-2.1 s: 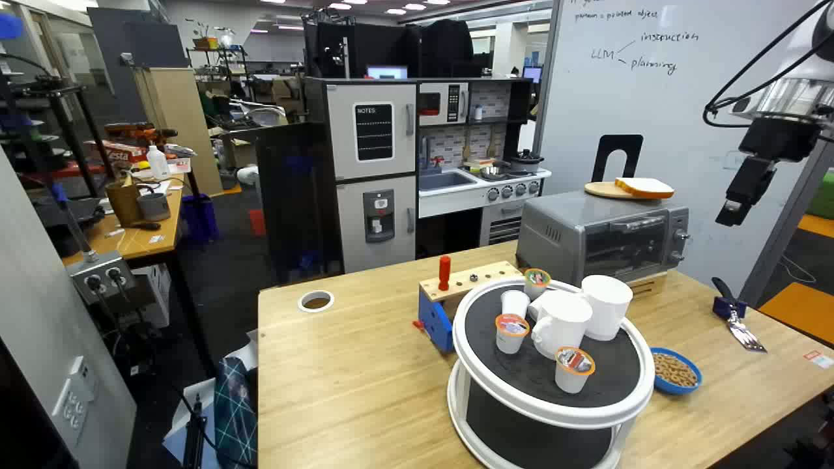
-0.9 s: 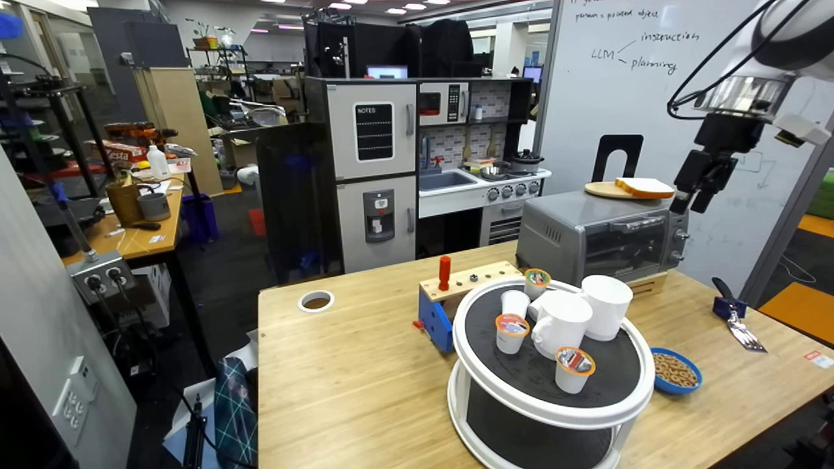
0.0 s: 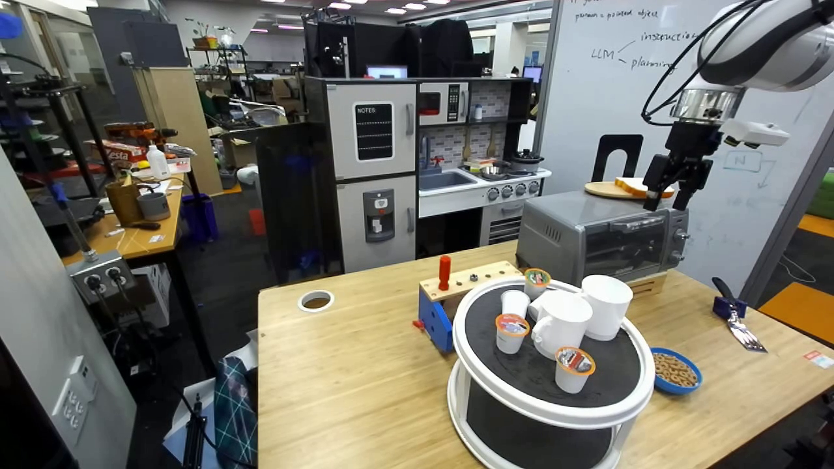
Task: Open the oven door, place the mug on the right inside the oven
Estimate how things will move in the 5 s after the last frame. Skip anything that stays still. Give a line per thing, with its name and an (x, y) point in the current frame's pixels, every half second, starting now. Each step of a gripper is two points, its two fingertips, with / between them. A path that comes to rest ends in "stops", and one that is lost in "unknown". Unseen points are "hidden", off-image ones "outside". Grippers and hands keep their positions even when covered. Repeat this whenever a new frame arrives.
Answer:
gripper: (677, 210)/(650, 211) (676, 210)/(651, 211) (693, 198)/(658, 205) (709, 201)/(666, 210) (718, 204)/(673, 214) (709, 205)/(658, 207) (714, 207)/(660, 209) (714, 208)/(659, 210) (708, 213)/(654, 210) stops

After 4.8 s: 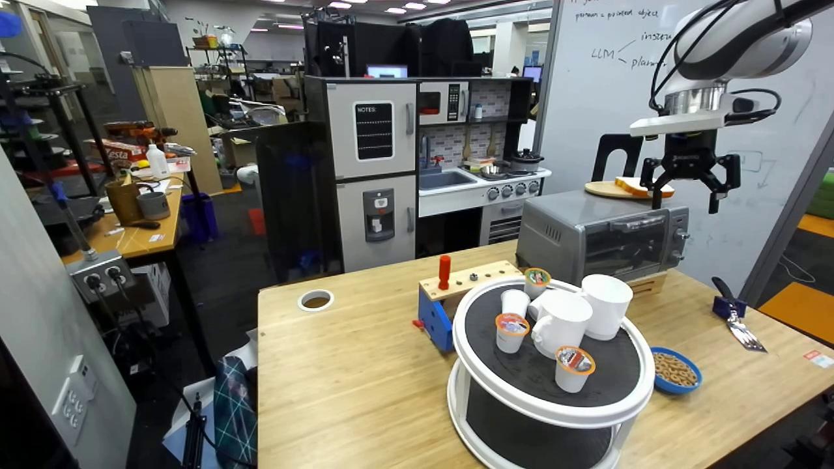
gripper: (710, 214)/(658, 210) (706, 214)/(656, 209) (694, 212)/(651, 208) (690, 217)/(650, 213) (684, 217)/(644, 214) (685, 222)/(646, 219) (687, 223)/(647, 221) (679, 218)/(639, 215) (677, 225)/(638, 223) (673, 227)/(634, 225) (679, 235)/(639, 235)

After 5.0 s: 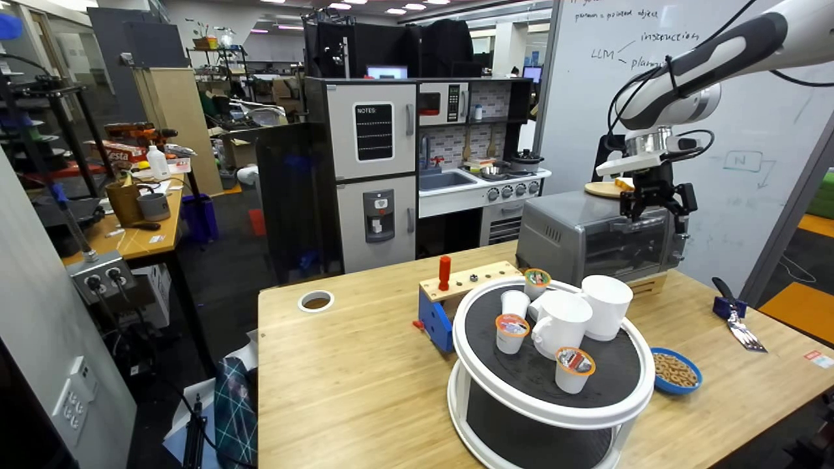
glass oven door: (625, 249) (628, 250) (630, 252) (631, 253) (632, 255) (632, 258) (632, 262) (633, 266) (635, 271) stops
gripper: (679, 235)/(639, 235) (672, 237)/(646, 237) (662, 239)/(654, 239) (662, 239)/(654, 239) (664, 243)/(656, 243) (667, 251)/(659, 250) (672, 257)/(663, 255) (676, 262)/(667, 260) (679, 271)/(671, 269) (687, 285)/(669, 280) (710, 288)/(667, 276)

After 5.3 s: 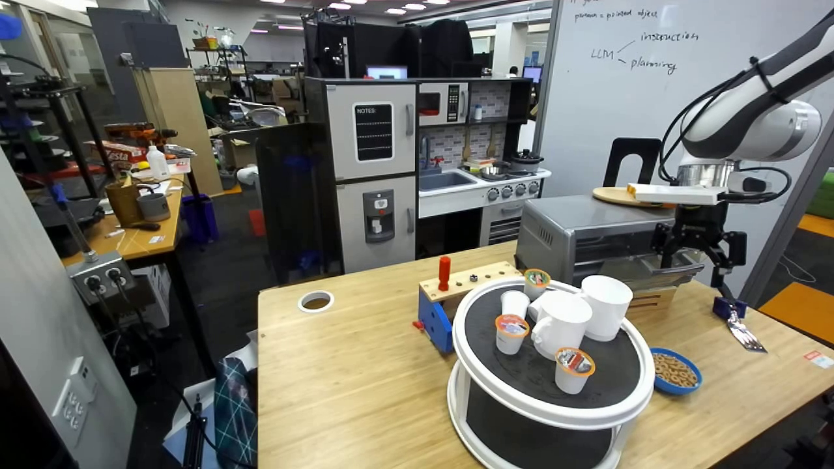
glass oven door: (636, 274) (638, 277) (640, 281) (647, 318) (648, 324) stops
blue bowl of cereal: (672, 371) (672, 371) (672, 371) (709, 444) hidden hidden hidden hidden hidden hidden hidden
gripper: (714, 288)/(666, 276) (712, 285)/(664, 273) (703, 273)/(653, 261) (702, 272)/(650, 259) (705, 276)/(653, 264) (728, 286)/(669, 274) stops

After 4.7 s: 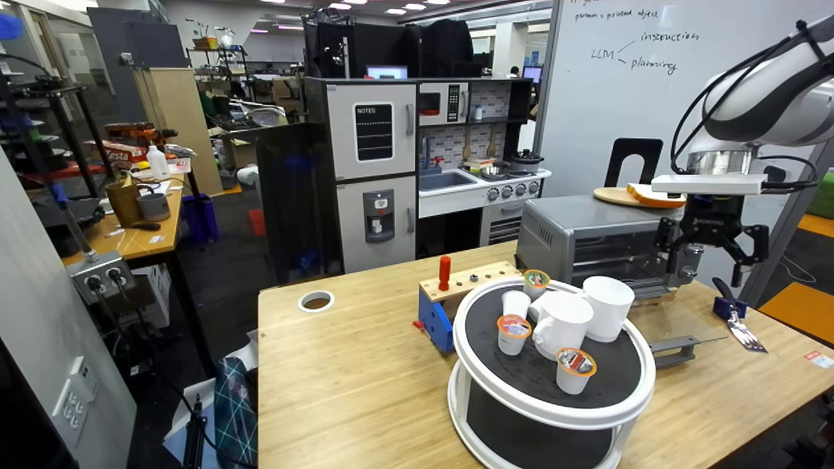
gripper: (732, 287)/(672, 274) (731, 286)/(671, 274) (726, 284)/(665, 272) (718, 280)/(655, 269) (713, 272)/(650, 264) (712, 246)/(648, 239) (720, 237)/(654, 230) (720, 237)/(653, 230) (702, 234)/(637, 224) (691, 240)/(627, 228) (690, 259)/(625, 245)

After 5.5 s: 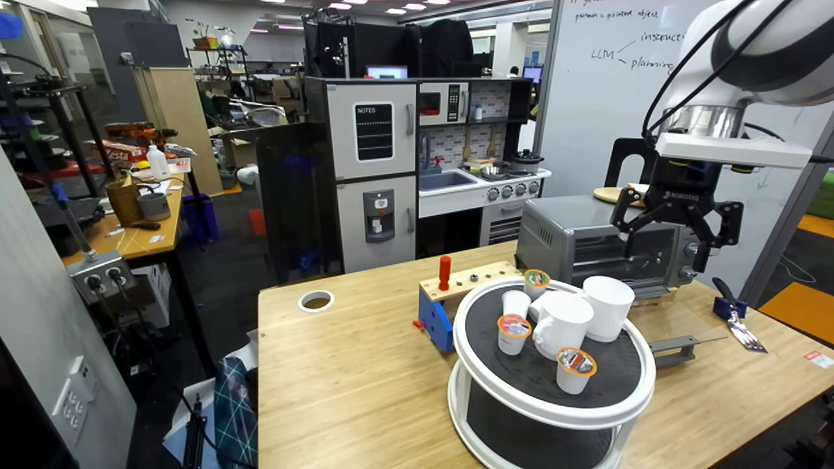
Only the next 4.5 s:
white mug: (605, 309) (605, 309) (605, 309) (605, 309) (605, 309) (605, 309) (602, 302) (605, 302) (605, 296) (608, 286)
gripper: (693, 270)/(627, 258) (690, 289)/(625, 281) (679, 287)/(615, 279) (675, 293)/(611, 288) (675, 303)/(612, 300) (669, 299)/(607, 295) (651, 304)/(618, 302) (632, 300)/(629, 300) (631, 295)/(629, 294) (635, 283)/(633, 283)

